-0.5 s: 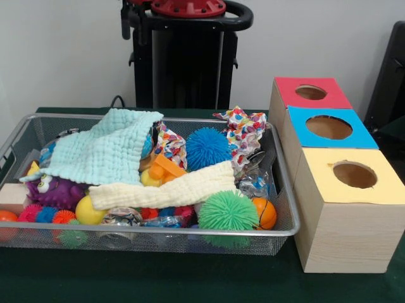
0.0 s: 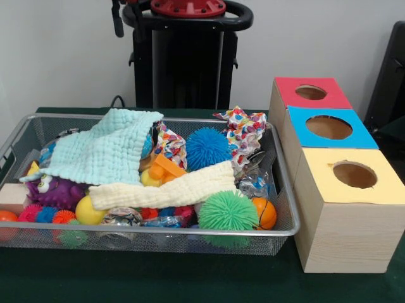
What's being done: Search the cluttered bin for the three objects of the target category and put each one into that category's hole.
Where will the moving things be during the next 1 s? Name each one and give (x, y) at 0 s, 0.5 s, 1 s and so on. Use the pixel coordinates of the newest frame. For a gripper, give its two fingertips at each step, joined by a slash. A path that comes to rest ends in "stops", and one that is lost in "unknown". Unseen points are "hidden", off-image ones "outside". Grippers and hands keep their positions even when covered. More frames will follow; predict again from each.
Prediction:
gripper: (137, 37)/(120, 34) (148, 38)/(130, 37) (152, 39)/(132, 38)

